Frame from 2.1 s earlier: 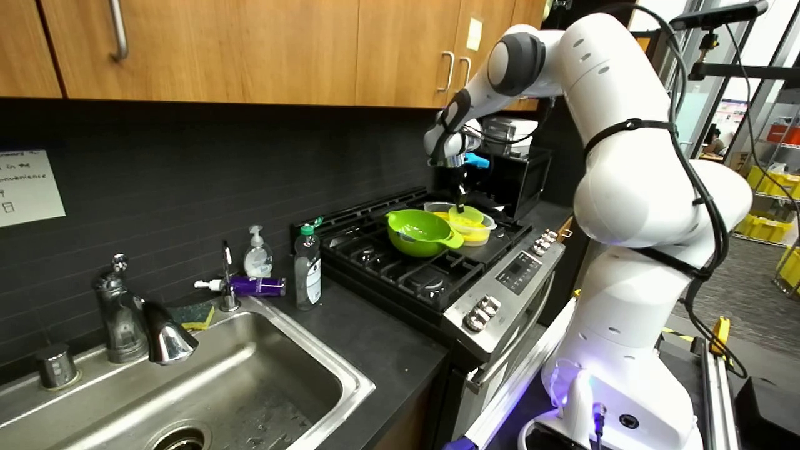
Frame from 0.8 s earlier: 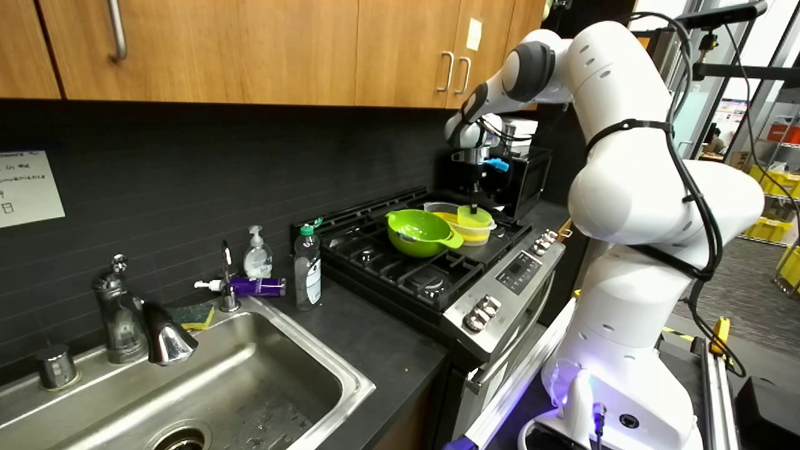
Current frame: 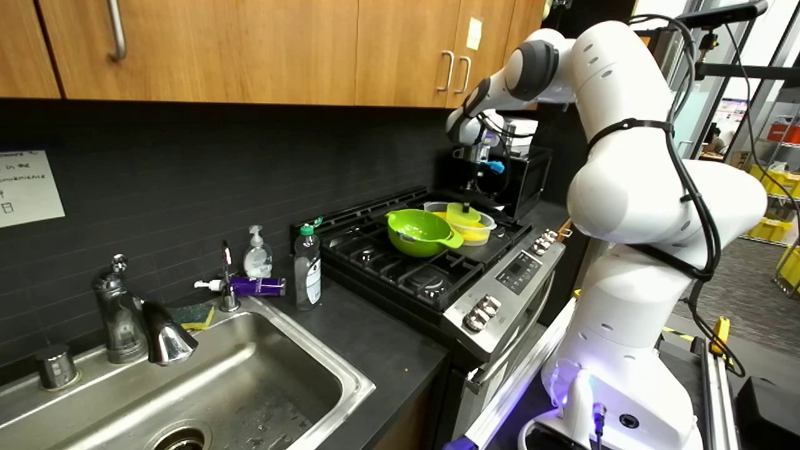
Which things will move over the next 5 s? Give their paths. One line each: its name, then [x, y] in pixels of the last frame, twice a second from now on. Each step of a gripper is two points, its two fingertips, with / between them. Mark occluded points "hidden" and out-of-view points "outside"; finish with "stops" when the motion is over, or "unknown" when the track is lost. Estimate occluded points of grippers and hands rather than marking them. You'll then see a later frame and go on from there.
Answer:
small light green cup: [464, 216] [464, 214] [464, 211] [463, 208] [460, 206] [457, 205] [457, 204] [460, 198] [463, 188] stops
gripper: [467, 212]/[467, 212] [465, 210]/[465, 210] [469, 208]/[469, 208] [473, 204]/[472, 204] [472, 202]/[471, 202] [469, 200]/[468, 200] [468, 199]/[467, 200] [476, 192]/[475, 193] [479, 179]/[479, 180] [476, 174]/[476, 175] [475, 175]/[474, 175]

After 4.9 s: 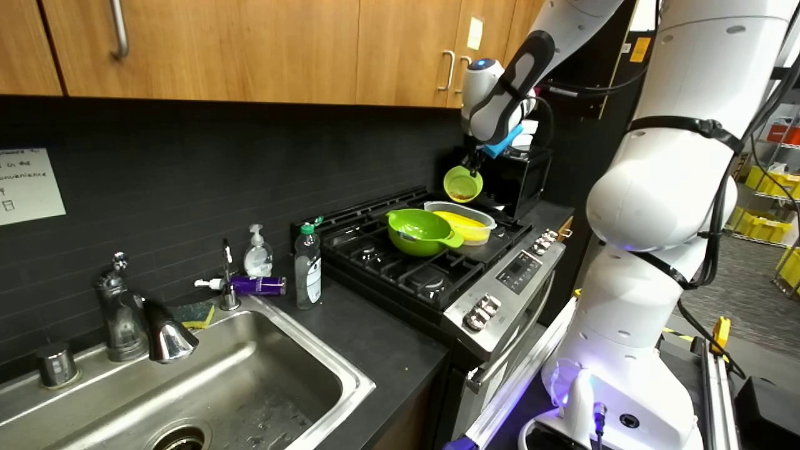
small light green cup: [462, 184] [462, 184] [461, 183] [455, 174] [441, 169] [427, 172] [418, 175] [416, 176] [419, 177] stops
gripper: [475, 174]/[474, 175] [475, 174]/[474, 175] [474, 173]/[473, 174] [468, 163]/[467, 163] [447, 154]/[446, 155] [432, 157]/[432, 158] [420, 159]/[419, 160] [423, 161]/[423, 163] [428, 160]/[428, 161] [428, 161]/[428, 162] [430, 168]/[430, 170]

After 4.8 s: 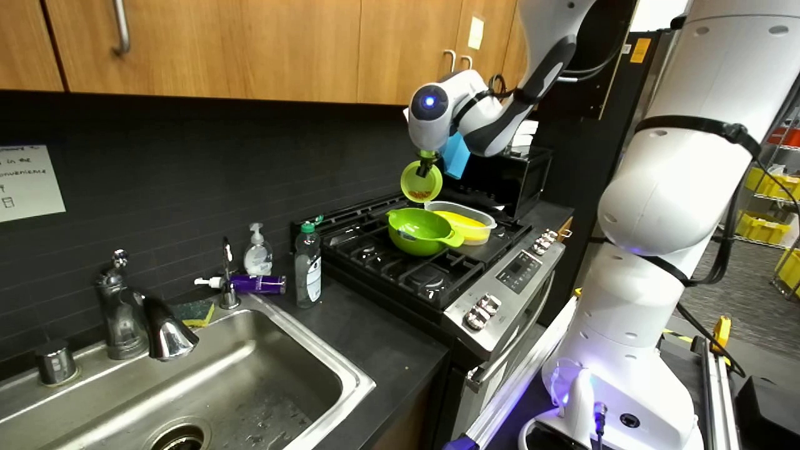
small light green cup: [421, 181] [422, 178] [422, 175] [422, 172] [420, 168] [418, 165] [418, 162] [418, 158] [419, 154] [423, 156] [433, 162]
gripper: [429, 165]/[428, 166] [432, 168]/[431, 169] [429, 158]/[429, 160] [428, 152]/[428, 154] [426, 149]/[425, 150] [424, 146]/[424, 147] [425, 144]/[424, 146] [427, 141]/[426, 142] [428, 137]/[427, 138] [430, 137]/[429, 138] [445, 146]/[444, 147]

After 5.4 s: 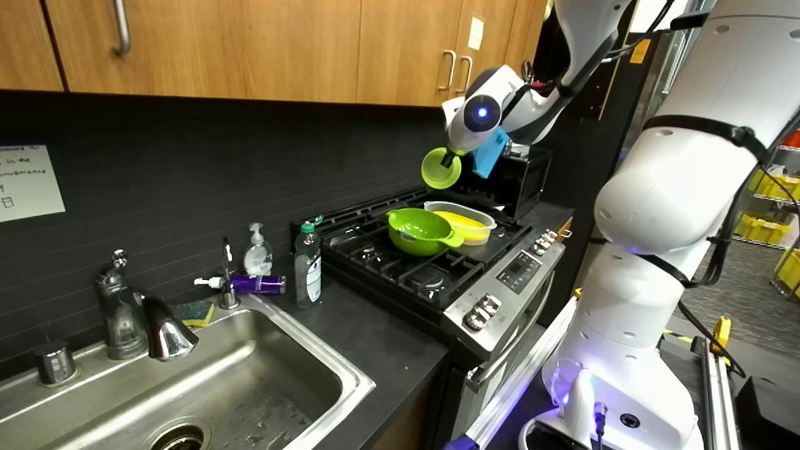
small light green cup: [441, 167] [448, 178] [454, 189] [461, 198] [471, 190] [460, 192] [448, 194] [441, 196] [449, 197] [454, 200] [455, 201]
gripper: [449, 152]/[449, 154] [460, 161]/[459, 162] [463, 178]/[463, 178] [472, 190]/[471, 191] [485, 181]/[484, 181] [471, 174]/[470, 175] [455, 183]/[454, 184] [450, 189]/[449, 190] [461, 193]/[460, 194] [465, 196]/[464, 197] [465, 198]/[465, 198]

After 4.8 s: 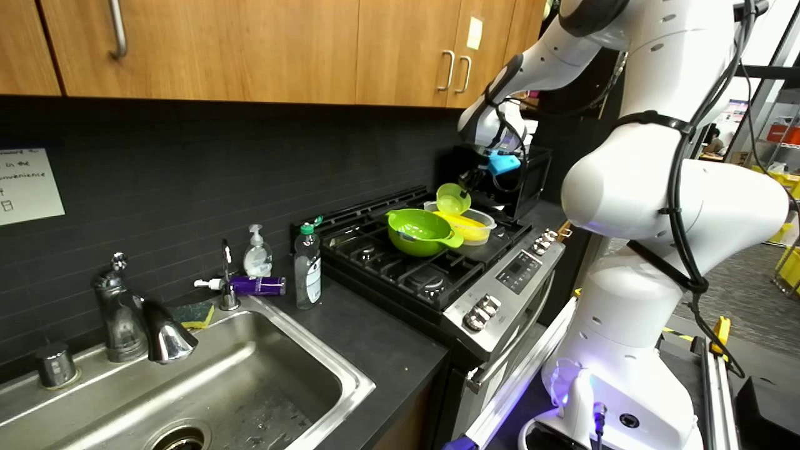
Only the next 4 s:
small light green cup: [454, 200] [458, 201] [469, 201] [465, 208] [461, 219] stops
gripper: [465, 197]/[464, 197] [470, 200]/[470, 200] [482, 200]/[481, 200] [478, 206]/[478, 206] [479, 208]/[473, 207] stops

